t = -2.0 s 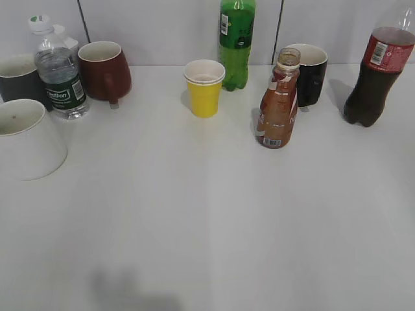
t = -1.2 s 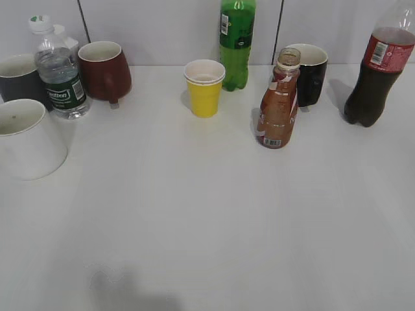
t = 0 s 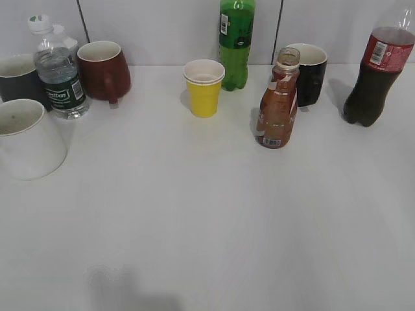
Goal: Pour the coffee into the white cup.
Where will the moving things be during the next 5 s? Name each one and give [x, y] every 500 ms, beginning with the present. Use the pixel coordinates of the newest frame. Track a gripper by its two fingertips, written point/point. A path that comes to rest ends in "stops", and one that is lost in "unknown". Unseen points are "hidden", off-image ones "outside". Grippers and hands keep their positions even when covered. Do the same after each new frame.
white mug: [27, 139] [27, 139] [27, 139] [27, 139] [26, 138] [25, 136] [25, 134] [29, 132] [43, 133] [83, 132] [116, 132]
robot's left gripper: outside outside outside outside outside outside outside outside/[2, 115] [12, 115]/[15, 116] [58, 106]/[60, 107] [115, 101]/[116, 102]

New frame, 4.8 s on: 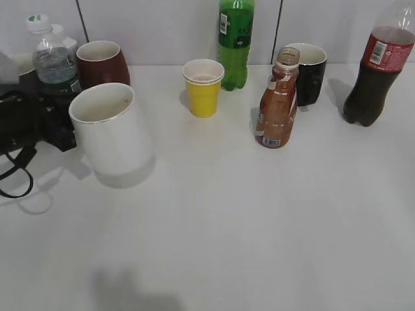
white mug: [111, 129] [123, 137] [123, 139] [124, 142] [124, 143] [124, 143] [124, 143] [124, 143] [135, 142] [158, 141] [181, 139]
brown coffee bottle: [279, 100] [279, 100] [279, 100] [279, 100] [279, 100] [279, 100] [279, 99] [280, 97] [285, 84] [297, 57] [310, 30]
robot's left gripper: [100, 97]/[102, 99] [116, 102]/[118, 104] [119, 108]/[120, 109] [120, 106]/[121, 107] [120, 106]/[122, 108] [120, 106]/[122, 108] [120, 106]/[122, 108] [120, 106]/[122, 108] [120, 106]/[122, 108] [125, 107]/[126, 109] [161, 105]/[162, 107]
robot's right gripper: outside outside outside outside [385, 76]/outside [291, 146]/[321, 130] [271, 127]/[299, 112] [257, 119]/[281, 104] [255, 118]/[275, 106] [256, 118]/[275, 105] [275, 70]/[297, 46]

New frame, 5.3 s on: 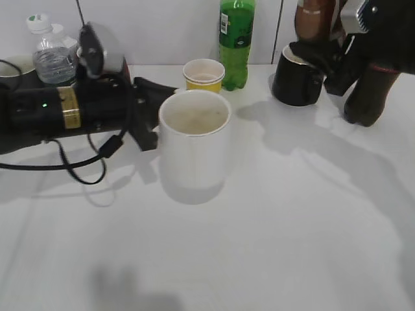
white mug: [194, 139] [241, 130] [255, 126] [258, 125] [259, 124] [260, 124] [260, 125] [260, 127] [260, 129] [260, 132] [260, 133]
brown coffee bottle: [316, 16] [320, 10] [321, 15] [319, 18] [319, 19] [320, 19] [320, 20] stops
robot's left gripper: [191, 97]/[193, 99] [238, 81]/[239, 83] [244, 81]/[246, 83] [247, 82]/[249, 84] [248, 80]/[250, 82] [250, 80]/[252, 82] [250, 80]/[252, 82] [251, 82]/[252, 84] [252, 82]/[253, 85] [253, 86]/[255, 88] [253, 86]/[255, 88]
robot's right gripper: [293, 44]/[317, 10] [298, 35]/outside [301, 38]/outside [301, 36]/outside [303, 35]/outside stops

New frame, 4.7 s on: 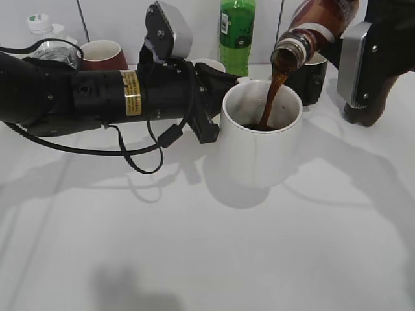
white mug: [260, 133] [260, 134] [261, 134] [260, 133] [259, 125] [244, 116] [171, 120] [110, 119] [89, 113] [83, 119] [80, 124]
brown coffee bottle: [320, 23] [320, 23] [320, 24] [319, 23] [316, 18] [314, 13] [314, 11] [314, 9] [316, 5] stops
robot's left gripper: [253, 86]/[255, 88] [253, 86]/[255, 89] [254, 87]/[255, 89] [254, 87]/[255, 89] [252, 80]/[253, 83] [231, 73]/[233, 75] [149, 74]/[150, 76] [86, 91]/[88, 92] [54, 87]/[56, 88] [47, 99]/[49, 99] [47, 106]/[50, 106]
robot's right gripper: [305, 34]/outside [305, 34]/outside [306, 33]/outside [306, 33]/outside [293, 36]/outside [283, 37]/[306, 1] [284, 35]/[310, 9] [284, 23]/outside stops

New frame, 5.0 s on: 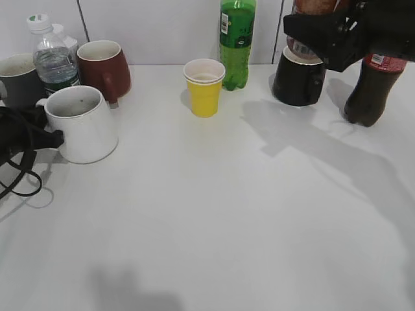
brown coffee bottle: [316, 5] [316, 5] [316, 5] [318, 6] [328, 33] [311, 78] [302, 95] [302, 99] stops
robot's left gripper: [47, 106]/[50, 106] [47, 108]/[50, 108] [45, 111]/[52, 112] [33, 118]/[47, 120] [30, 96]/[45, 100] [34, 76]/[49, 82] [38, 78]/[53, 85] [37, 87]/[55, 95] [33, 113]/[56, 119] [28, 137]/[54, 138] outside/[5, 110]
robot's right gripper: [285, 22]/outside [285, 22]/outside [285, 22]/outside [288, 21]/outside [304, 34]/[333, 22] [280, 109]/[303, 99] [278, 121]/[301, 109] [275, 125]/[304, 113] [291, 138]/[322, 126] [340, 129]/[378, 118] [359, 117]/[404, 111]

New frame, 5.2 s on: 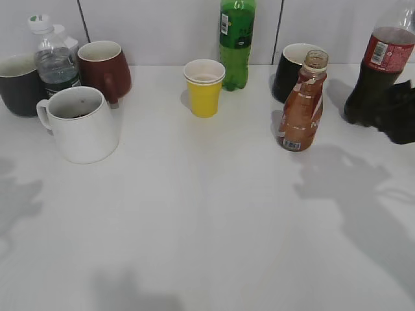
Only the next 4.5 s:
robot's right gripper: [365, 110]/[412, 101] outside outside stops

